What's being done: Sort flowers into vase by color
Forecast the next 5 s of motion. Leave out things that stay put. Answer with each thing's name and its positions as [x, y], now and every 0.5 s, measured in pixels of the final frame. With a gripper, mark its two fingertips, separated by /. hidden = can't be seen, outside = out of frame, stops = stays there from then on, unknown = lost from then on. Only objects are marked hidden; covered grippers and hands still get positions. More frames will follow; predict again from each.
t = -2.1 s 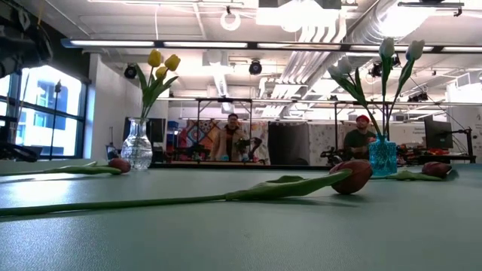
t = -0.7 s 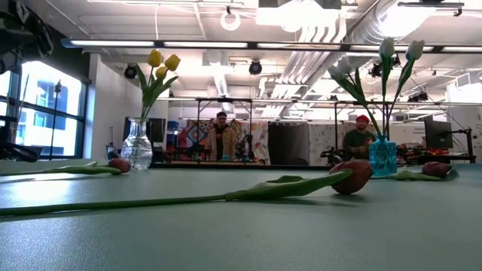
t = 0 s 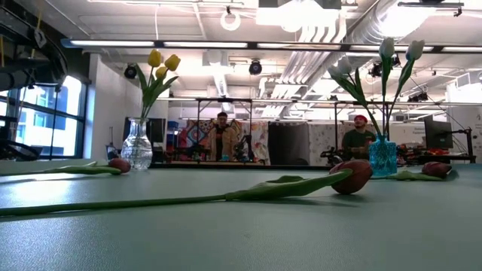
robot's left gripper: outside outside outside outside outside outside outside outside outside outside [84, 109]/[87, 106]
robot's right gripper: outside outside outside outside outside outside outside outside outside outside [311, 8]/[318, 11]

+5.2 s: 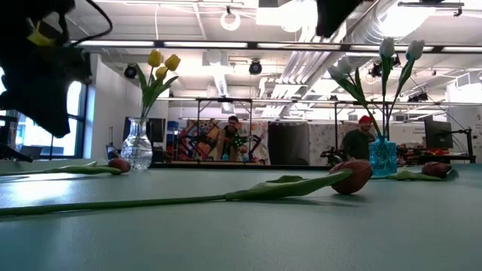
red tulip with green stem: [66, 169] [66, 169] [66, 169] [70, 169] [84, 165] [105, 128] [134, 14] hidden hidden hidden hidden
robot's left gripper: [64, 134]/[69, 131] [35, 163]/[47, 161] [21, 182]/[32, 182] [28, 179]/[35, 179] [48, 175]/[48, 175] [76, 148]/[76, 148] [113, 35]/[113, 35] outside outside outside outside
robot's right gripper: [320, 36]/[326, 37] [314, 69]/[323, 70] [315, 75]/[325, 78] [303, 68]/[314, 74] [283, 51]/[296, 60] [274, 42]/[287, 52] [273, 42]/[286, 52] [243, 19]/[256, 35] [241, 16]/[255, 32] [241, 17]/[255, 32] [239, 10]/[253, 26]

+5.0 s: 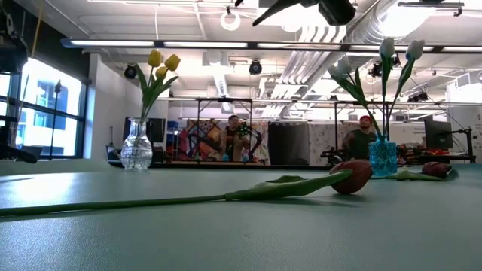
robot's right gripper: [239, 10]/[253, 26] [251, 6]/[267, 23] [244, 41]/[264, 59] [238, 17]/[258, 38] [233, 11]/[252, 33] outside/[243, 19] outside outside outside outside outside

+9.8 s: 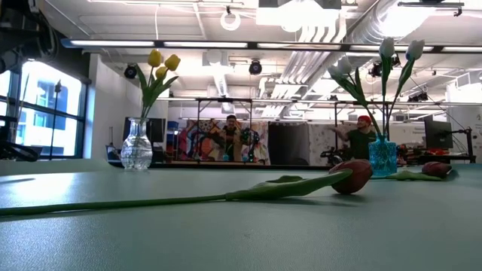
robot's left gripper: outside outside outside outside outside outside [178, 13]/[184, 2] [177, 10]/outside [178, 10]/outside [180, 10]/outside [169, 13]/[173, 0]
robot's right gripper: outside [298, 7]/[298, 7] [359, 87]/[364, 87] [294, 108]/[298, 110] [320, 110]/[323, 109] [308, 104]/[308, 106] [310, 93]/[308, 100] [324, 40]/[324, 47] [349, 36]/[351, 42] [374, 144]/[374, 145] [383, 179]/[379, 176]

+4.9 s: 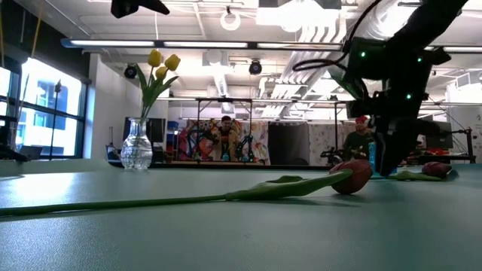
red tulip with green stem: [402, 175] [402, 175] [396, 139] hidden [225, 17] [222, 15] [216, 19] [183, 23] [176, 15] hidden hidden
robot's left gripper: [169, 14]/[174, 2] [169, 14]/[174, 1] [169, 13]/[173, 0] outside outside outside [240, 2]/[239, 4] [221, 4]/[221, 4] outside outside outside
robot's right gripper: [382, 175]/[379, 172] [386, 188]/[382, 186] [352, 140]/[352, 140] [273, 29]/[273, 29] outside outside outside outside outside outside outside

